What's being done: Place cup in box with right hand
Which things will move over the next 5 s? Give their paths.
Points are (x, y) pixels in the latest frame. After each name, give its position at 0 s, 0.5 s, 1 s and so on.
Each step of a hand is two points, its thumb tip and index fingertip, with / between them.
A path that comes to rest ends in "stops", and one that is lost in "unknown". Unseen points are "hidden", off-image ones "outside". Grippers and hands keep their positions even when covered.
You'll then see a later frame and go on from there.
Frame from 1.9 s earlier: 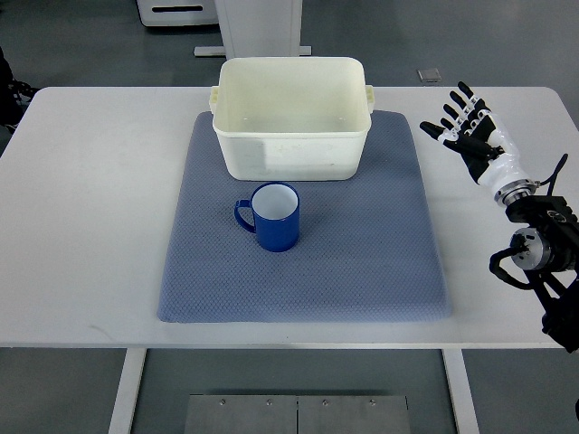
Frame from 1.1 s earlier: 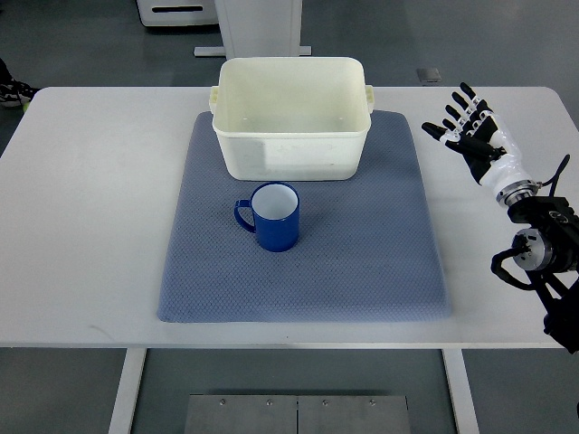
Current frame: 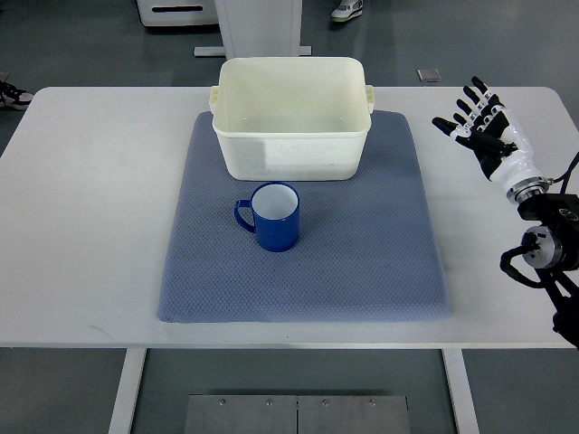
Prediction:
black and white robot hand: (433, 120)/(473, 78) (398, 115)/(428, 49) (364, 131)/(383, 50) (332, 180)/(339, 96) (302, 216)/(299, 131) (288, 218)/(289, 137) (276, 225)/(277, 146) (273, 230)/(275, 152) (268, 233)/(272, 157) (263, 236)/(268, 162) (264, 239)/(271, 167)

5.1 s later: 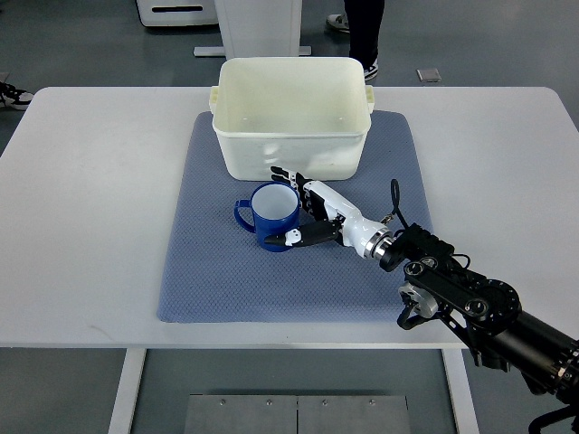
blue mug: (272, 216) (272, 216) (277, 219) (266, 189) (267, 119) (279, 60) (310, 77) (317, 89) (318, 109) (321, 139) (321, 139)
black and white robot hand: (265, 240)/(271, 168) (267, 237)/(274, 164) (267, 230)/(265, 182) (257, 203)/(251, 150) (256, 132)/(251, 75) (261, 66)/(270, 13) (291, 81)/(304, 35) (299, 94)/(313, 50) (296, 106)/(316, 50) (292, 109)/(321, 31) (307, 83)/(340, 10)

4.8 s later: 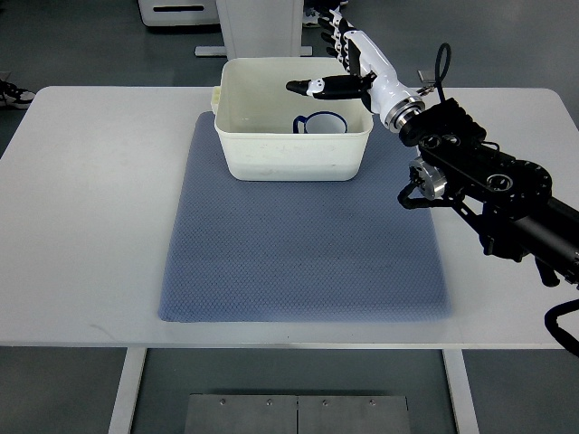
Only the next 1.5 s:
black and white robot hand: (287, 86)/(316, 7) (347, 77)/(390, 15) (403, 91)/(444, 45) (418, 101)/(455, 68)

